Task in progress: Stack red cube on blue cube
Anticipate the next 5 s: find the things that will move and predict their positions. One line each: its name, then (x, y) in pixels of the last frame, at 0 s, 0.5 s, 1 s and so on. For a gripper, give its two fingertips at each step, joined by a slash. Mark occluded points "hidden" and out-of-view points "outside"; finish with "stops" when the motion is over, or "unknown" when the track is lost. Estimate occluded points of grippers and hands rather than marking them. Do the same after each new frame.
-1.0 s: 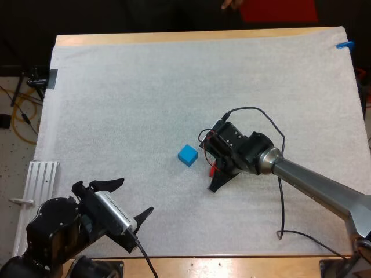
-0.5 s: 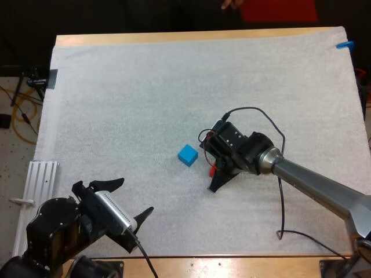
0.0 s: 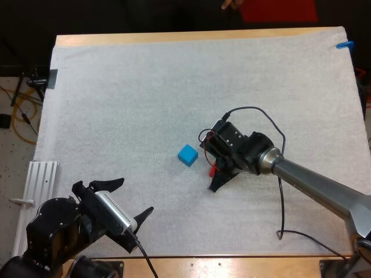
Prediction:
red cube: (217, 170) (217, 170) (217, 170) (217, 170) (210, 159) (202, 148) (195, 137) (187, 149) (187, 153) stops
robot's right gripper: (219, 164)/(219, 164) (216, 172)/(223, 149) (224, 179)/(234, 149) (218, 178)/(226, 149) (221, 178)/(228, 156) (215, 159)/(220, 145) (197, 144)/(203, 129) (187, 157)/(192, 143) (188, 159)/(193, 145) (186, 161)/(193, 140) (192, 127)/(204, 104)

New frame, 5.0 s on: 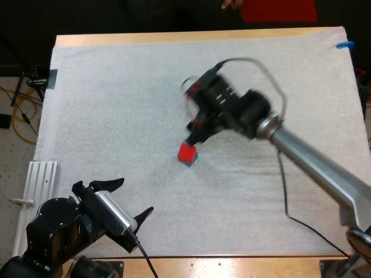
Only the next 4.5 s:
robot's left gripper: (123, 184)/(150, 207) (124, 179)/(151, 204) (94, 138)/(131, 153) (73, 130)/(109, 136) (73, 162)/(110, 170) (74, 204)/(112, 214) (88, 201)/(122, 209) (92, 196)/(124, 204) stops
robot's right gripper: (192, 127)/(204, 104) (240, 83)/(260, 64) (281, 69)/(307, 51) (310, 106)/(340, 90) (342, 150)/outside (360, 181)/outside (340, 187)/outside (332, 194)/(363, 183) (332, 194)/(363, 183) (340, 191)/outside

